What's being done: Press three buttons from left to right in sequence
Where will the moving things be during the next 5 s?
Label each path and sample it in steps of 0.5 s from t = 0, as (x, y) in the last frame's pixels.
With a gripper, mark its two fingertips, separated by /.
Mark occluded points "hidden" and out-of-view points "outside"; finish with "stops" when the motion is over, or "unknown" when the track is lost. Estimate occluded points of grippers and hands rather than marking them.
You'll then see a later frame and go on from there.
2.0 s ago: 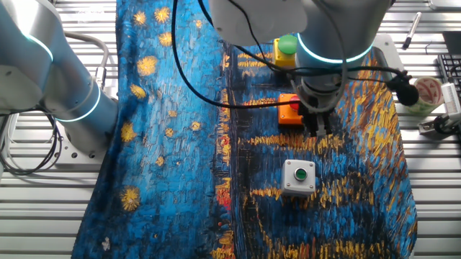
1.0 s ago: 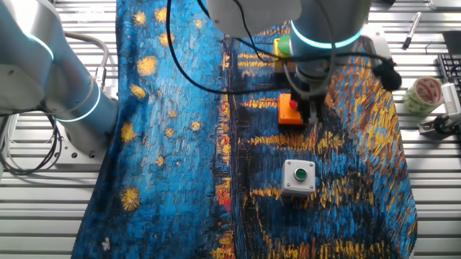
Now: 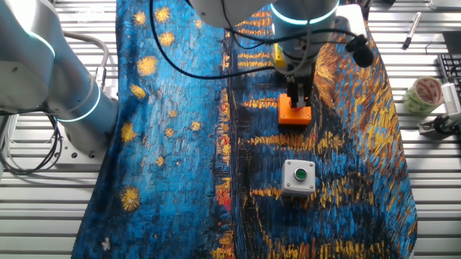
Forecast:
black robot gripper: (300, 107)/(299, 105) (303, 102)/(302, 100) (305, 98)/(304, 96) (304, 99)/(303, 97) (307, 100)/(306, 98) (306, 101)/(305, 99) (304, 102)/(303, 100) (303, 104)/(302, 101) stops

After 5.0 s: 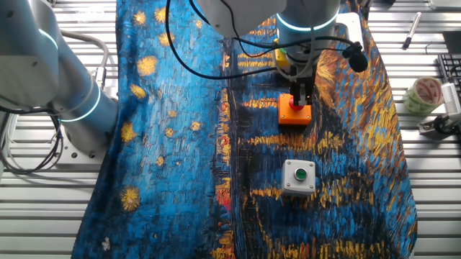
black robot gripper: (301, 106)/(300, 104) (301, 106)/(300, 104) (300, 106)/(300, 104) (305, 103)/(304, 101) (306, 101)/(305, 98) (304, 99)/(304, 97) (303, 98)/(302, 96) (301, 93)/(300, 91) (299, 85)/(298, 83) stops

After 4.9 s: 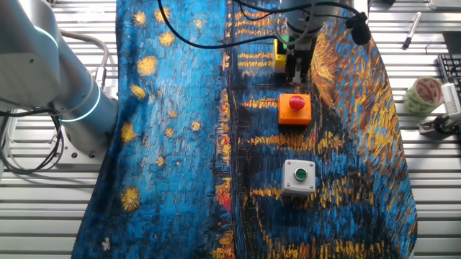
black robot gripper: (296, 83)/(295, 81) (293, 85)/(292, 83) (294, 85)/(293, 83) (297, 86)/(297, 84) (303, 88)/(302, 85) (304, 88)/(303, 86) (303, 88)/(302, 86) (300, 87)/(298, 85) (292, 75)/(292, 73) (292, 58)/(291, 56) (288, 50)/(288, 47)

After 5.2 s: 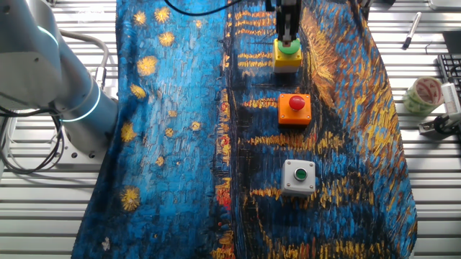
black robot gripper: (287, 46)/(287, 44) (290, 37)/(290, 35) (290, 38)/(290, 36) (289, 39)/(289, 37) (289, 40)/(289, 37) (289, 41)/(289, 39) (288, 44)/(288, 42) (286, 46)/(286, 44) (287, 45)/(287, 43) (287, 45)/(287, 42) (290, 42)/(290, 40)

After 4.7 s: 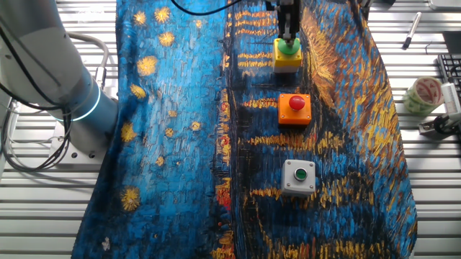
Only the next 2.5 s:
black robot gripper: (287, 45)/(287, 42) (291, 40)/(291, 38) (291, 40)/(291, 37) (289, 32)/(289, 30) (282, 30)/(282, 28) (280, 30)/(280, 28)

